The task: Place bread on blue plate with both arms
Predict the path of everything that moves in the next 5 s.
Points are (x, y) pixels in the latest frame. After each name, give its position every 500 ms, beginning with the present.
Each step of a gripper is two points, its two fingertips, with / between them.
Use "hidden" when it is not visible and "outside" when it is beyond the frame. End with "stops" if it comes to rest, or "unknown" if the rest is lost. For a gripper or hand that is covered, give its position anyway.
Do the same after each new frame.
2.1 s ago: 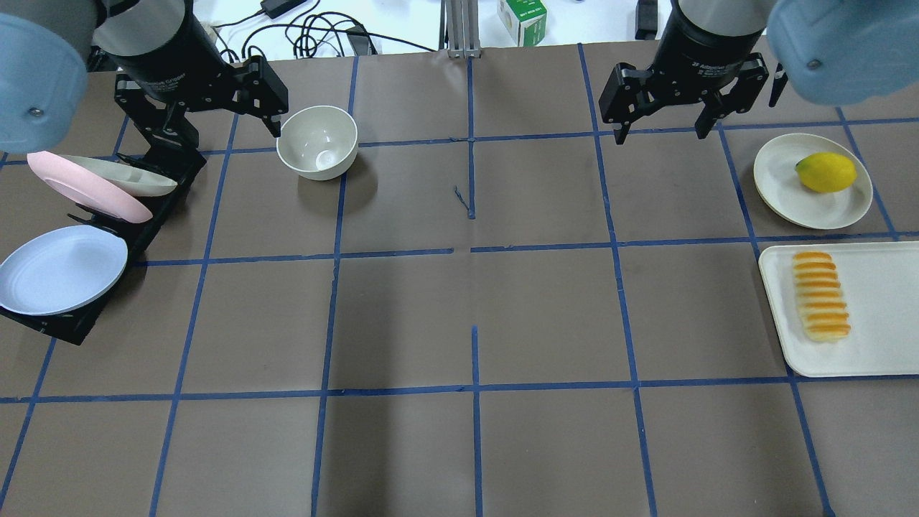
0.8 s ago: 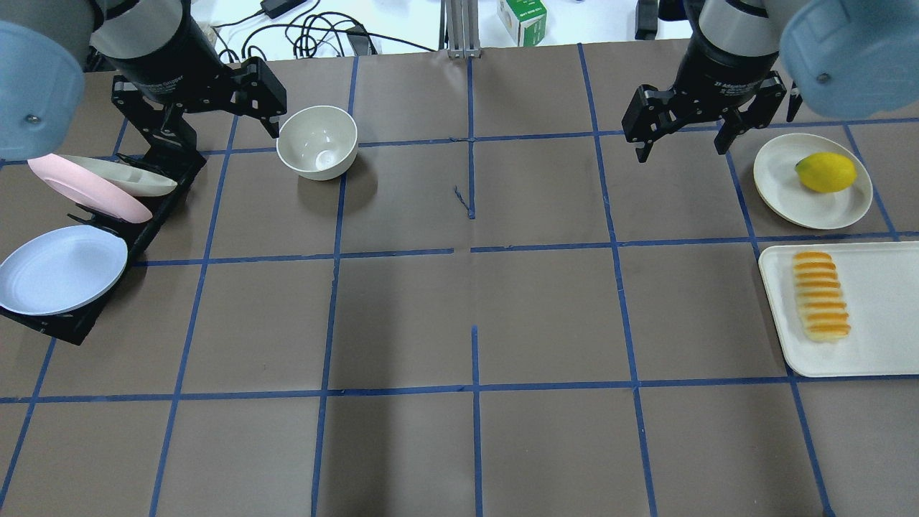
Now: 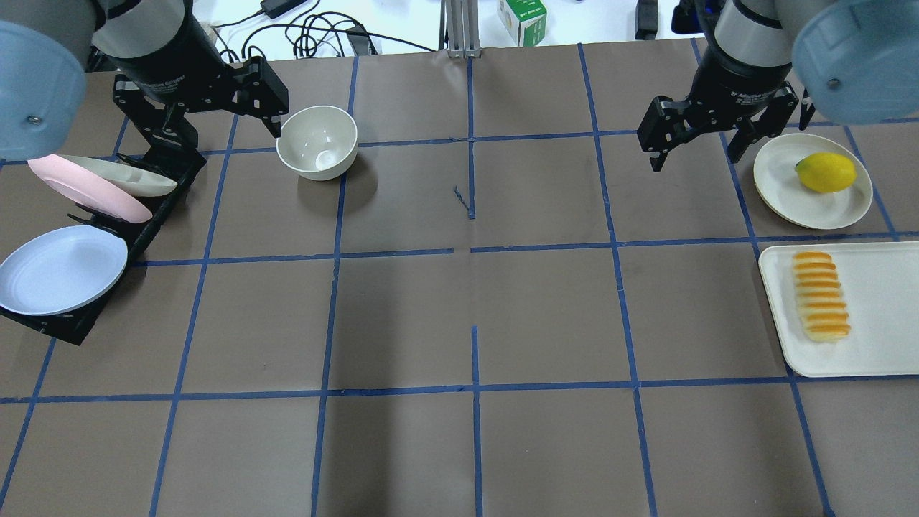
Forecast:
robot's left gripper: (201, 141)/(276, 131) (203, 139)/(278, 129) (201, 133)/(277, 123) (199, 131)/(275, 121) (200, 132)/(276, 122) (184, 134)/(261, 124) (53, 158)/(128, 134) outside/(32, 204) outside outside/(7, 257) outside/(19, 269)
robot's right gripper: (658, 165)/(729, 158) (693, 171)/(762, 165) (715, 188)/(782, 183) (735, 206)/(800, 202) (766, 239)/(826, 235) (774, 257)/(831, 250) (776, 261)/(834, 254) (777, 273)/(834, 267) (785, 288)/(840, 283) (796, 300)/(851, 293) (792, 296)/(847, 292)

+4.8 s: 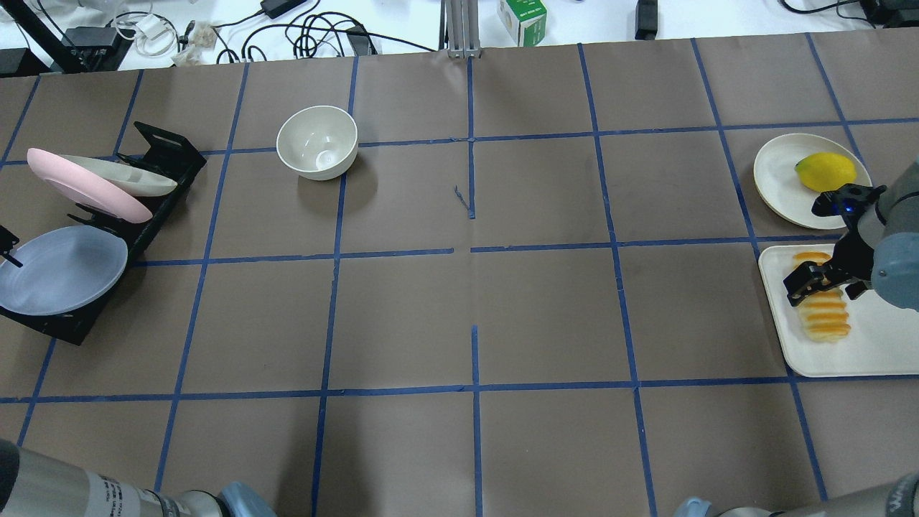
blue plate: (62, 270) (62, 270) (61, 270) (55, 267) (50, 269) (87, 251) (241, 205) (383, 201) (450, 226) (462, 242) (462, 243)
ridged golden bread: (821, 296) (821, 296) (820, 296) (820, 291) (821, 288) (823, 278) (812, 241) (737, 213) (648, 214) (580, 224) (520, 226)
robot's left gripper: outside/(17, 264) outside/(22, 288) (4, 303)/(9, 299) outside outside (1, 282)/(1, 282) (163, 212)/(163, 212) (330, 199)/(330, 199) (408, 227)/(408, 227) (412, 238)/(418, 237) (353, 198)/(399, 189)
robot's right gripper: (793, 299)/(848, 294) (791, 294)/(845, 290) (801, 296)/(831, 294) (814, 291)/(821, 290) (815, 287)/(821, 287) (816, 281)/(822, 280) (819, 244)/(825, 243) (732, 205)/(739, 204) (639, 214)/(646, 214) (575, 220)/(581, 220) (517, 214)/(523, 215)

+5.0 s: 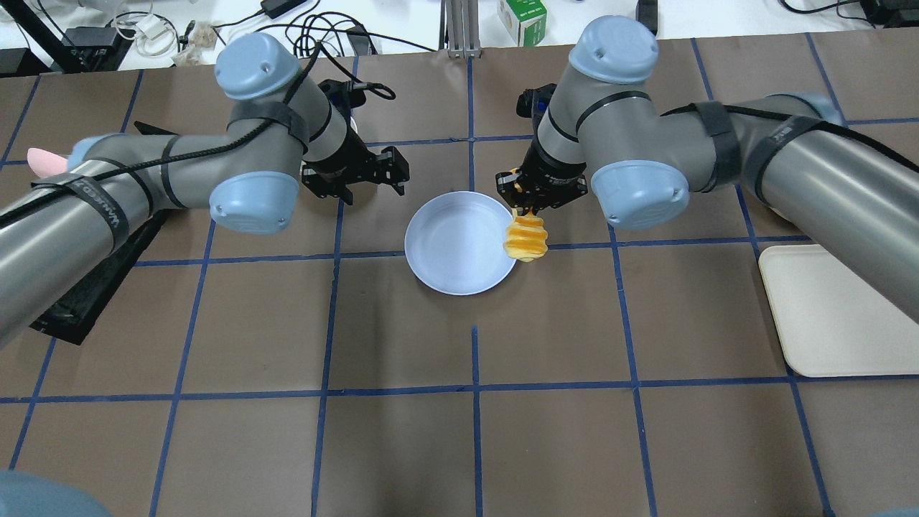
ridged golden bread: (524, 224) (469, 247) stops
robot's left gripper: (357, 200)/(401, 191) (308, 187)/(371, 175) (281, 187)/(354, 175) (246, 177)/(321, 174) (240, 154)/(314, 153) (238, 152)/(312, 150) (236, 150)/(310, 148) (235, 149)/(310, 147) (233, 146)/(308, 144) stops
robot's right gripper: (521, 215)/(527, 215) (464, 244)/(470, 244) (442, 236)/(471, 238) (441, 213)/(493, 217) (533, 198)/(594, 194) (616, 181)/(690, 174) (619, 172)/(691, 163) (617, 151)/(688, 141) (618, 156)/(689, 145) (630, 159)/(702, 145) (629, 163)/(701, 150)

